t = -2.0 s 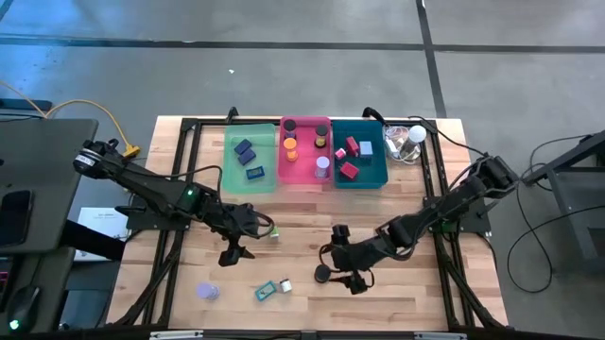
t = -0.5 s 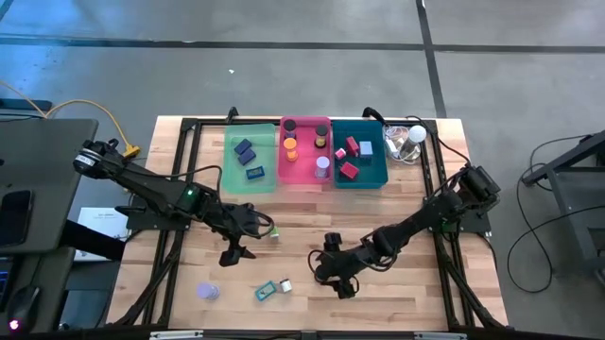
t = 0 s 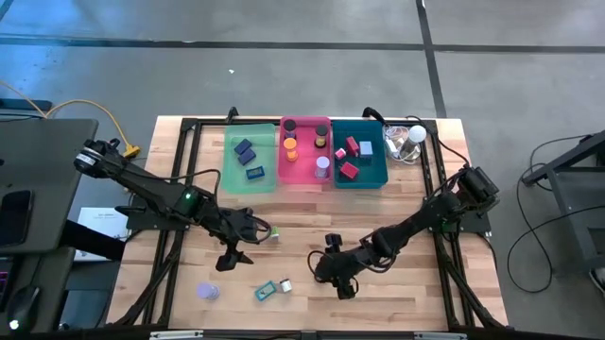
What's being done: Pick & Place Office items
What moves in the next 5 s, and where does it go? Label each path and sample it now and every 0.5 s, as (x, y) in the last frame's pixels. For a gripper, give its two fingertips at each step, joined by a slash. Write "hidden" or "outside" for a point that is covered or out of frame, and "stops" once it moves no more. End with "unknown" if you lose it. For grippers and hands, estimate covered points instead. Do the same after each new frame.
pink tube with black cap: (322, 274) (317, 270) (303, 221) (304, 186) (304, 150) (307, 146) (305, 150) stops
robot's right gripper: (320, 280)/(317, 266) (316, 276)/(314, 265) (303, 228)/(302, 217) (298, 171)/(300, 162) (300, 154)/(303, 146) (304, 149)/(307, 141) (302, 152)/(306, 144) stops

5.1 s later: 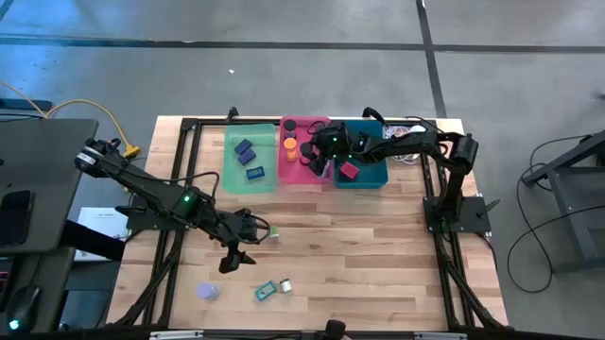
small green and white stamp: (273, 232) (273, 232) (273, 232) (273, 232) (273, 232) hidden hidden hidden hidden (272, 226) (285, 227)
robot's left gripper: (260, 244)/(256, 263) (260, 244)/(256, 263) (261, 240)/(255, 260) (269, 233)/(260, 249) (276, 223)/(265, 236) (282, 228)/(268, 237) (283, 231)/(268, 240) (276, 233)/(270, 238) (280, 232)/(275, 238) (281, 222)/(276, 232) (290, 225)/(285, 236)
robot's right gripper: (303, 154)/(308, 144) (303, 151)/(308, 139) (309, 173)/(312, 160) (318, 217)/(318, 202) (324, 242)/(320, 226) (323, 245)/(319, 229) (322, 247)/(318, 232) (321, 248)/(317, 232) (320, 248)/(317, 232) (313, 259)/(306, 242) (308, 251)/(307, 233)

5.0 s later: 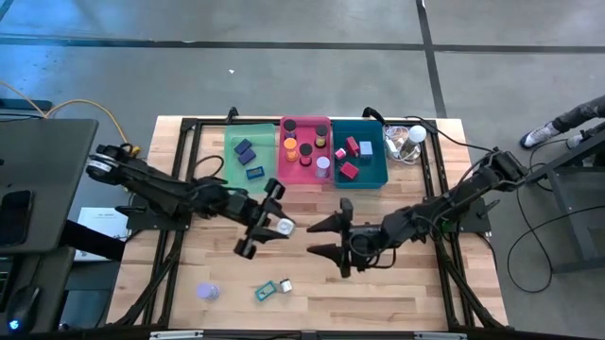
small green and white stamp: (285, 227) (299, 238) (298, 237) (297, 236) (297, 235) (297, 234) (298, 235) (300, 235) (303, 237) hidden hidden
robot's left gripper: (292, 224)/(288, 235) (305, 237)/(299, 245) (301, 238)/(296, 245) (300, 236)/(296, 243) (300, 235)/(296, 242) (300, 234)/(297, 241) (302, 232)/(299, 239) (301, 234)/(298, 241) (304, 232)/(299, 241) (298, 223)/(293, 232) (288, 211)/(285, 220)
robot's right gripper: (308, 250)/(307, 232) (312, 247)/(313, 230) (309, 246)/(307, 229) (307, 247)/(302, 231) (300, 243)/(294, 227) (297, 243)/(290, 228) (295, 245)/(289, 233) (294, 243)/(290, 236) (296, 242)/(292, 235) (320, 227)/(319, 219) (350, 185)/(353, 178)

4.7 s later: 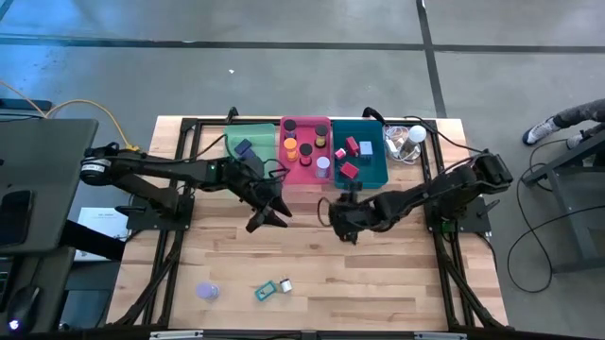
robot's left gripper: (292, 216)/(288, 225) (288, 215)/(285, 224) (286, 224)/(282, 233) (286, 223)/(283, 232) (282, 223)/(278, 232) (271, 221)/(268, 235) (262, 234)/(262, 248) (263, 232)/(262, 253) (267, 247)/(268, 273) (266, 265)/(267, 290) (264, 271)/(267, 294)
robot's right gripper: (333, 211)/(334, 204) (353, 175)/(355, 168) (350, 170)/(353, 163) (344, 169)/(349, 160) (347, 158)/(356, 144) (337, 165)/(345, 150) (331, 185)/(338, 169) (329, 190)/(335, 173) (329, 197)/(333, 179) (330, 214)/(332, 195) (330, 224)/(331, 205)

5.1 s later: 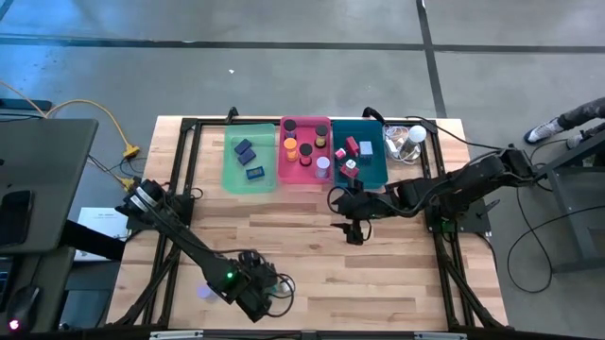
teal pencil sharpener: (266, 291) hidden hidden hidden hidden hidden hidden hidden (265, 152) stops
robot's left gripper: (264, 272)/(268, 295) (265, 278)/(270, 301) (263, 274)/(268, 297) (261, 280)/(265, 293) (265, 278)/(267, 286) (249, 218)/(251, 226) (247, 154)/(251, 161) (253, 149)/(261, 156) (249, 158)/(257, 165) (227, 210)/(237, 219) (198, 254)/(211, 262)
robot's right gripper: (330, 224)/(331, 205) (332, 226)/(333, 207) (332, 231)/(332, 212) (332, 231)/(331, 212) (335, 239)/(333, 220) (336, 245)/(335, 225) (336, 245)/(336, 226) (337, 247)/(337, 228) (340, 251)/(340, 232) (342, 256)/(341, 236) (342, 267)/(340, 247)

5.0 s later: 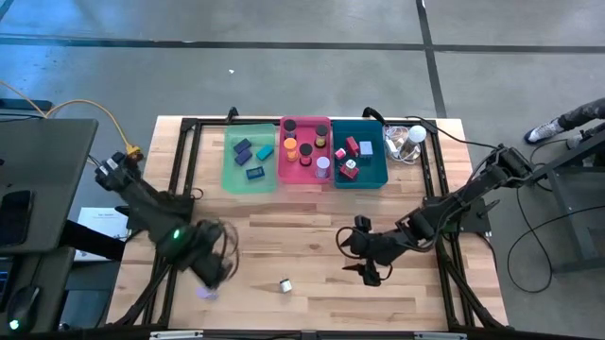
robot's left gripper: (198, 254)/(211, 262) (201, 278)/(213, 287) (202, 278)/(215, 288) (201, 279)/(219, 293) (200, 287)/(217, 303) (200, 284)/(216, 301) (199, 283)/(215, 298) (203, 283)/(216, 294) (208, 284)/(218, 292) (236, 260)/(243, 270) (260, 226)/(265, 236)
robot's right gripper: (342, 267)/(340, 247) (341, 269)/(338, 249) (341, 270)/(339, 250) (341, 270)/(339, 250) (341, 270)/(339, 250) (340, 270)/(338, 250) (340, 270)/(338, 250) (340, 270)/(338, 250) (340, 270)/(338, 250) (342, 274)/(339, 254) (349, 283)/(346, 261)

